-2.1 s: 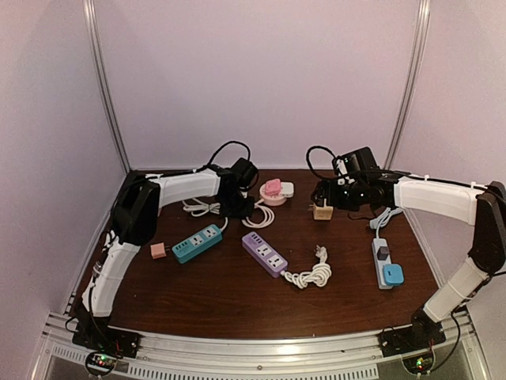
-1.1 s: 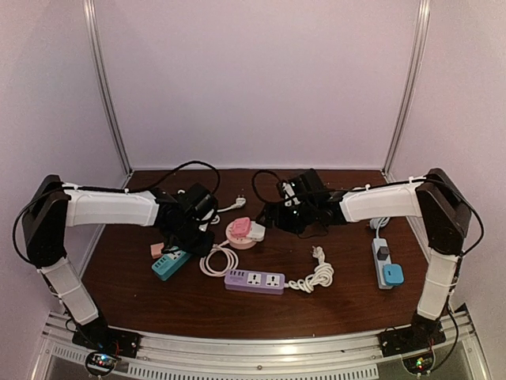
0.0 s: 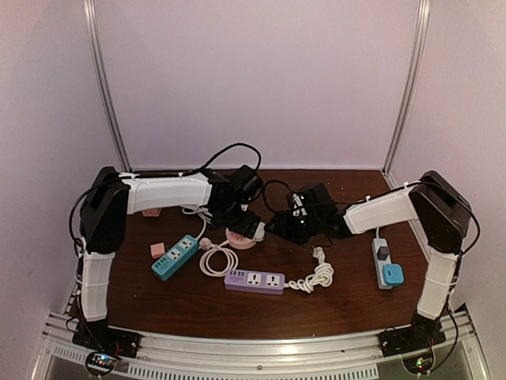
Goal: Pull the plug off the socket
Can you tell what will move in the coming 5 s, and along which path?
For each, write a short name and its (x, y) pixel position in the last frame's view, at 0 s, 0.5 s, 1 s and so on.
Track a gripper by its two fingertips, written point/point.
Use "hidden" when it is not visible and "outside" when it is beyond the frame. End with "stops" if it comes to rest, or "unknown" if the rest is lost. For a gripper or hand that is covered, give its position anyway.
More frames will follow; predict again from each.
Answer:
round pink socket: (242, 237) (235, 233) (231, 230) (231, 230) (231, 230) (231, 231) (232, 236) stops
white plug adapter: (257, 231) (250, 226) (245, 221) (245, 221) (245, 220) (244, 219) (247, 225) stops
bright pink plug adapter: (240, 227) (234, 223) (229, 221) (229, 221) (229, 221) (229, 224) stops
robot's left gripper: (227, 223)/(252, 233) (222, 220)/(241, 228) (219, 212)/(233, 217) (213, 213)/(225, 218) (215, 215)/(227, 218) (214, 215)/(235, 219) (218, 218)/(241, 222) (218, 219)/(237, 222) (207, 222)/(222, 225) (213, 224)/(228, 225) (217, 233)/(222, 233)
robot's right gripper: (266, 229)/(280, 235) (265, 227)/(278, 233) (258, 221)/(271, 227) (248, 219)/(261, 225) (245, 221)/(253, 226) (246, 219)/(248, 221) (246, 226)/(249, 228) stops

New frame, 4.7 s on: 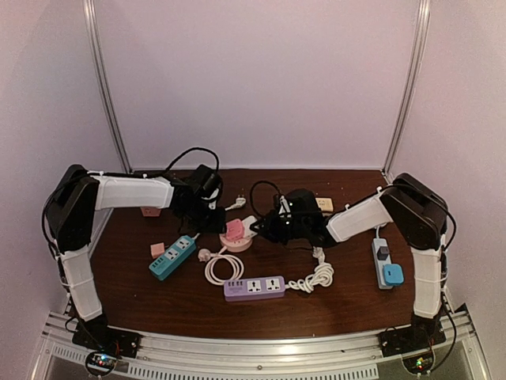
white plug adapter: (250, 226) (246, 221) (244, 220) (238, 219) (230, 214) (226, 214) (257, 203) (293, 209) (305, 219) (300, 226) (298, 230)
bright pink plug adapter: (234, 230) (230, 226) (229, 226) (229, 227) (230, 227) (230, 227) (231, 227) (232, 227) (229, 228) (226, 229) (223, 230)
robot's left gripper: (215, 230)/(226, 231) (218, 233)/(223, 233) (219, 233)/(223, 233) (220, 231)/(225, 230) (218, 223)/(223, 223) (208, 223)/(215, 223) (211, 215)/(227, 214) (221, 219)/(243, 222) (222, 221)/(235, 224) (221, 224)/(230, 225) (222, 224)/(228, 225)
robot's right gripper: (251, 228)/(254, 230) (249, 223)/(250, 225) (248, 224)/(250, 227) (243, 218)/(243, 221) (240, 218)/(241, 221) (230, 216)/(231, 219) (259, 194)/(261, 196) (294, 212)/(298, 211) (308, 219)/(312, 218) (298, 221)/(307, 219) (273, 221)/(281, 221)

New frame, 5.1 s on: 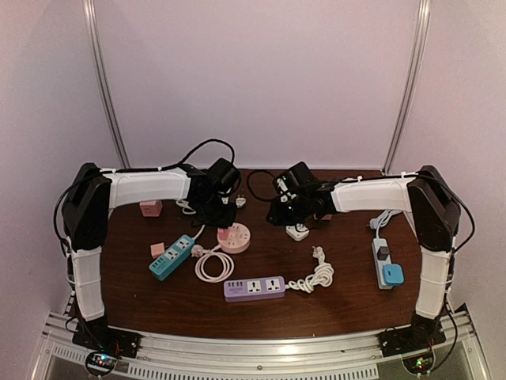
round pink socket: (234, 238) (233, 239) (233, 239) (230, 236) (233, 234) (241, 237) (244, 242) (242, 245) stops
bright pink plug adapter: (223, 230) (223, 230) (223, 230) (220, 227) (224, 226) (230, 227) (232, 230) (231, 233) (228, 231) (235, 221) (198, 214)
robot's left gripper: (222, 224)/(228, 225) (223, 225)/(228, 225) (224, 224)/(229, 225) (224, 222)/(229, 223) (227, 216)/(232, 217) (228, 220)/(232, 220) (234, 225)/(239, 225) (232, 230)/(237, 230) (228, 226)/(232, 226) (237, 217)/(241, 217) (205, 208)/(210, 208)
robot's right gripper: (267, 220)/(273, 220) (240, 229)/(240, 229) (239, 238)/(239, 238) (238, 237)/(238, 237) (244, 244)/(244, 244) (252, 227)/(252, 227) (242, 235)/(242, 235) (240, 241)/(240, 241) (238, 238)/(238, 238) (238, 237)/(238, 237) (241, 234)/(241, 234)

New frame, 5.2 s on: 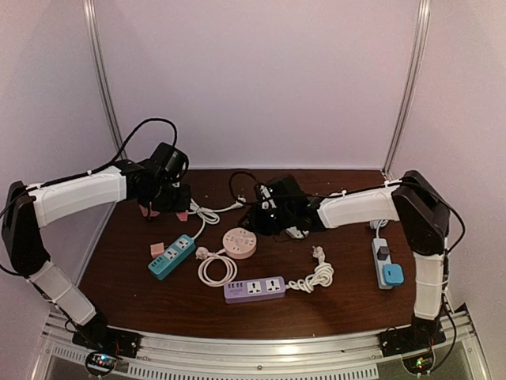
white plug adapter: (297, 230) (297, 230) (297, 230) (297, 230) (297, 230) (297, 230) (297, 230) (297, 230) (297, 230) (297, 230) (282, 229)
bright pink plug adapter: (182, 212) (145, 230) (134, 242) (138, 244) stops
purple power strip: (255, 290) (255, 290) (255, 290) (255, 290) (255, 290) (255, 290) (255, 290) (255, 290) (255, 290) (255, 290) (239, 293)
pale blue power strip: (383, 264) (383, 264) (383, 264) (383, 264) (383, 264) (383, 264) (383, 264) (380, 263) (375, 263) (363, 262) (320, 261)
blue square adapter: (393, 275) (393, 275) (393, 275) (393, 275) (393, 275) (393, 275) (393, 275) (391, 274) (385, 273) (373, 272) (333, 268)
dark grey plug: (383, 253) (383, 253) (383, 253) (383, 253) (383, 253) (383, 253) (383, 253) (380, 253) (374, 252) (361, 251) (316, 250)
beige cube adapter: hidden (323, 209) (323, 209) hidden hidden (323, 209) (323, 209) (323, 209) (323, 209) (322, 209) (309, 204)
robot's left gripper: (181, 205)/(185, 204) (127, 225)/(131, 225) (131, 238)/(138, 240) (134, 237)/(151, 240) (144, 221)/(170, 221) (181, 217)/(208, 219) (197, 219)/(223, 221) (197, 219)/(224, 222) (199, 221)/(225, 223) (206, 222)/(232, 223) (233, 229)/(254, 227)
robot's right gripper: (240, 224)/(247, 226) (257, 189)/(285, 191) (273, 200)/(302, 200) (279, 206)/(309, 205) (301, 208)/(331, 210) (352, 222)/(380, 232) (371, 234)/(390, 242) (372, 242)/(388, 247) (375, 248)/(384, 251) (356, 247)/(365, 248) (304, 248)/(313, 246)

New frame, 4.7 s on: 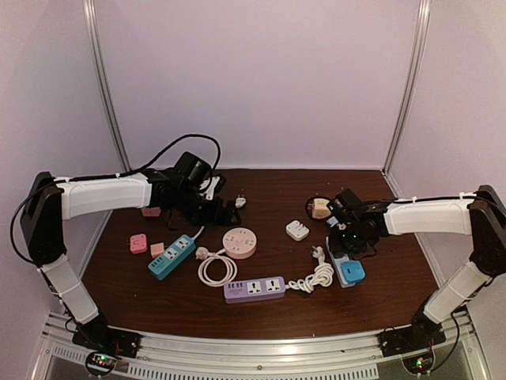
white plug adapter: (297, 230) (271, 229) hidden hidden hidden hidden hidden hidden hidden hidden hidden
purple power strip: (255, 290) (229, 296) stops
pale blue power strip: (341, 262) (306, 260) stops
blue square adapter: (353, 271) (320, 266) stops
dark grey plug: (338, 251) (301, 249) stops
beige cube adapter: (321, 208) (300, 200) stops
robot's left gripper: (217, 224)/(241, 223) (244, 232)/(259, 229) (281, 237)/(284, 235) (287, 239)/(289, 238) (294, 240)/(295, 239) stops
robot's right gripper: (332, 248)/(341, 248) (293, 248)/(301, 246) (290, 247)/(301, 244) (287, 241)/(302, 236) (293, 246)/(305, 240) stops

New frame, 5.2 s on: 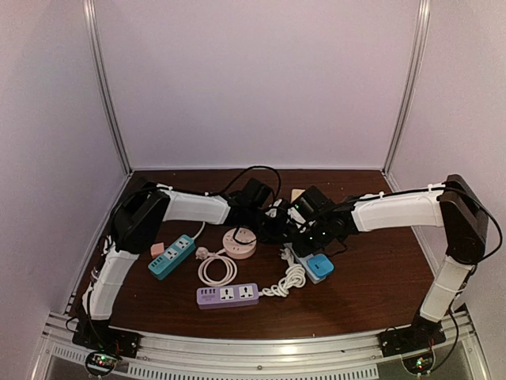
dark grey plug: (300, 249) (300, 249) (301, 249) (302, 250) (304, 245) (307, 234) (327, 232) (341, 239) (343, 245) (344, 246) hidden
robot's left gripper: (294, 243)/(294, 243) (294, 243)/(294, 243) (294, 243)/(294, 243) (294, 244)/(294, 244) (294, 244)/(294, 244) (294, 245)/(294, 245) (290, 242)/(291, 241) (275, 240)/(277, 241) (273, 235)/(275, 235) (272, 236)/(275, 236) (279, 239)/(282, 239)
robot's right gripper: (295, 249)/(303, 245) (296, 248)/(303, 245) (296, 248)/(303, 245) (297, 249)/(304, 245) (296, 248)/(303, 245) (290, 237)/(298, 233) (331, 225)/(338, 225) (339, 233)/(345, 236) (342, 237)/(350, 241) (345, 239)/(359, 246) (328, 253)/(344, 257)

